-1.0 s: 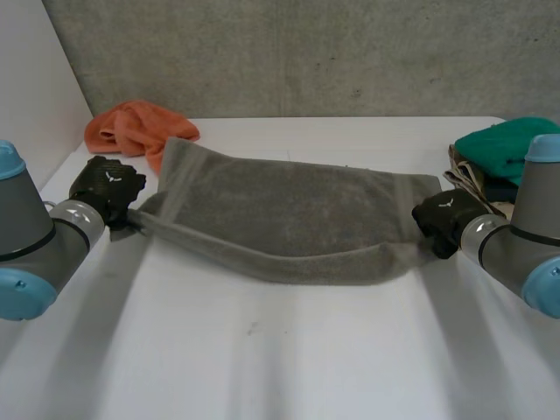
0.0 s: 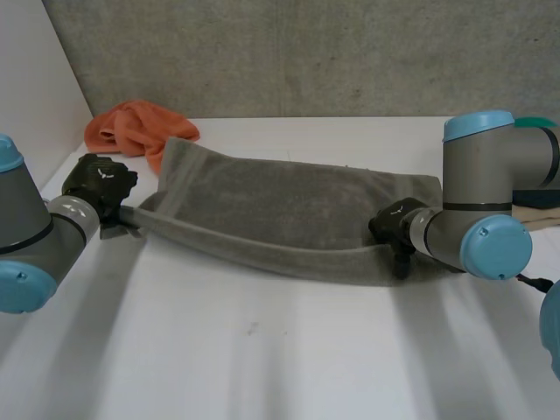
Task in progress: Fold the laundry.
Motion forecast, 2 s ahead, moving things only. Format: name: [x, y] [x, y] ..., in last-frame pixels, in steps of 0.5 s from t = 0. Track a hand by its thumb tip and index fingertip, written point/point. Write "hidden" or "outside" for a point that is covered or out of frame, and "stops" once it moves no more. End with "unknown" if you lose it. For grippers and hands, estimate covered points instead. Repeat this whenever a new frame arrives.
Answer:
gray towel: [287, 214] [282, 205] [277, 195] [293, 259] [290, 87]
left black-gloved robot hand: [115, 220]/[124, 205] [115, 225]/[125, 209] [115, 229]/[125, 213] [105, 338]/[122, 321] outside
right black-gloved robot hand: [400, 274]/[382, 243] [412, 259]/[397, 233] [425, 244]/[412, 222] [478, 303]/[457, 285] outside

